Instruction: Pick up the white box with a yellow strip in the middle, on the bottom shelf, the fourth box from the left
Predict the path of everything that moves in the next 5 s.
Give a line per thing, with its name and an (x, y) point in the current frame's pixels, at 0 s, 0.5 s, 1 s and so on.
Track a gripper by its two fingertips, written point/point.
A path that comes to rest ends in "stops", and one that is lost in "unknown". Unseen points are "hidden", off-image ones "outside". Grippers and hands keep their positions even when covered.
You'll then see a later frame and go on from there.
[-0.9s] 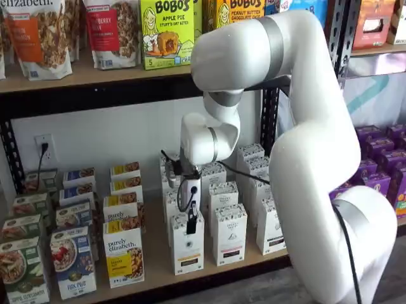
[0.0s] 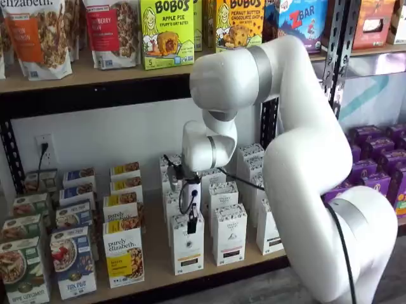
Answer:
white box with yellow strip: (188, 243) (188, 243) (188, 243) (188, 243) (188, 243) (188, 243) (189, 242) (191, 245) (194, 250) (198, 247) (203, 241)
gripper: (191, 230)/(186, 211) (190, 229)/(184, 210) (190, 232)/(185, 213) (191, 234)/(185, 215) (191, 232)/(187, 218) (191, 231)/(187, 218) (190, 229)/(187, 219) (192, 232)/(189, 221) (197, 236)/(193, 224) (204, 233)/(200, 222) (211, 226)/(207, 214)

